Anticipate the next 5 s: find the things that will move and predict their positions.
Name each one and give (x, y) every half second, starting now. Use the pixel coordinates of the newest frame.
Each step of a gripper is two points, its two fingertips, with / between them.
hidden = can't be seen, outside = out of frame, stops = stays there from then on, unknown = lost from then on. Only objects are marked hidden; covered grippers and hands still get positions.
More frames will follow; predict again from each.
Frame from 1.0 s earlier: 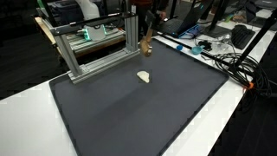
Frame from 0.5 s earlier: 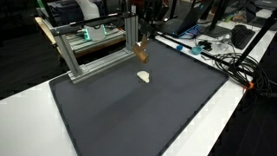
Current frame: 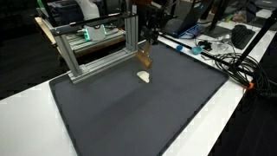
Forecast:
wooden hand roller: (145, 57) (145, 66) (145, 68) (144, 69) (142, 71) (137, 73) (136, 74) (142, 72) (147, 70) (156, 65) (154, 46)
gripper: (154, 36)/(149, 32) (155, 46)/(149, 42) (156, 50)/(151, 46) (157, 51)/(152, 47) (156, 53)/(151, 49) (153, 56)/(149, 51) (148, 58)/(145, 54) (157, 53)/(152, 49) (160, 52)/(155, 48) (168, 48)/(163, 45) (167, 28)/(161, 24)

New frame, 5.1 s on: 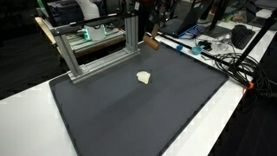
wooden hand roller: (152, 39) (150, 37) (152, 27) (146, 19) (145, 21) (128, 31) (125, 32) (123, 33) (122, 34) (121, 34) (120, 35)
gripper: (163, 19)/(157, 16) (160, 16)/(154, 12) (158, 3)/outside outside outside (122, 0)/outside (119, 5)/(127, 4) (118, 6)/(126, 6) (114, 6)/(122, 6) (111, 7)/(122, 6) (108, 1)/outside

